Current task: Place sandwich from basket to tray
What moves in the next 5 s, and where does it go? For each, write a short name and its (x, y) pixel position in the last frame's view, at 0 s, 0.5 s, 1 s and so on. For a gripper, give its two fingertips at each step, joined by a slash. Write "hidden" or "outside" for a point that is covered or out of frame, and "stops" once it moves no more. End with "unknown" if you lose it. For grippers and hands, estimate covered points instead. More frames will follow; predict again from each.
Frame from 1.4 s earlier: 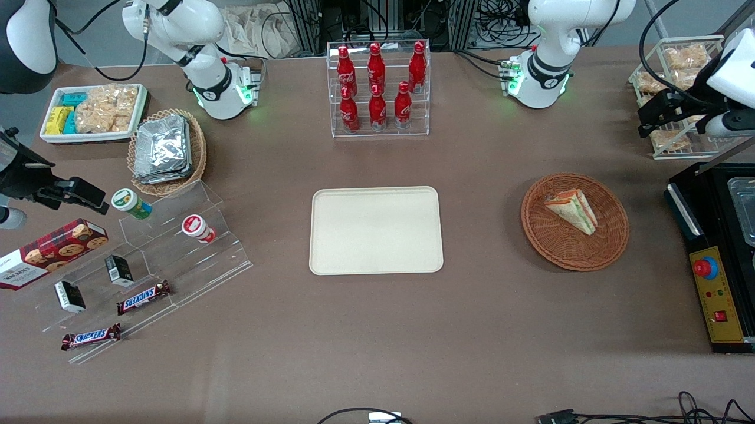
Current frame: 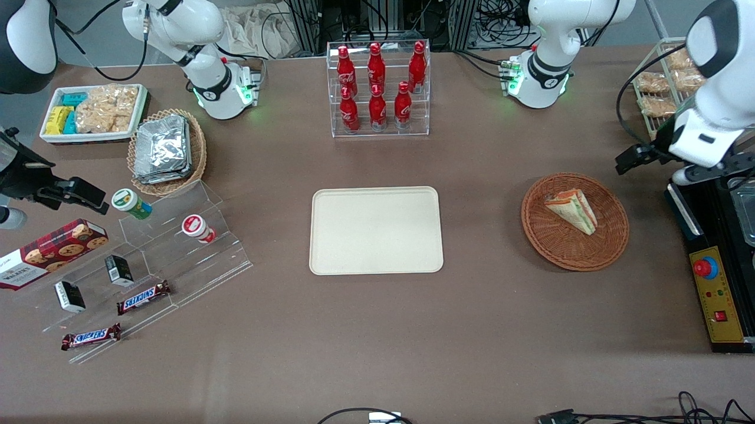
wrapped triangular sandwich: (573, 210) (573, 210) (573, 210) (573, 210) (579, 207) (615, 183) (625, 160) (567, 150) (464, 165) (430, 211) (417, 229)
gripper: (620, 172)/(658, 161) (589, 198)/(619, 185) (570, 212)/(595, 197) (568, 210)/(589, 199) (573, 207)/(581, 203) (602, 187)/(607, 184) (643, 144)/(651, 142) (571, 126)/(579, 127) (459, 141)/(466, 142) (422, 188)/(429, 189) (416, 210)/(422, 211)

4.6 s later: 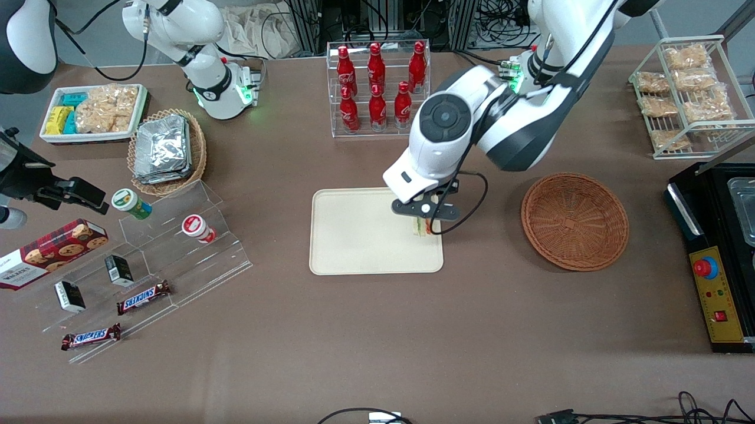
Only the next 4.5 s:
gripper: (420, 194)/(427, 195) (416, 212)/(421, 213) (424, 226)/(429, 227) (419, 226)/(435, 228) (412, 224)/(443, 229) (428, 229)/(463, 230) (470, 177)/(516, 174) (542, 178)/(592, 177) (594, 169)/(644, 169) (632, 158)/(683, 157)

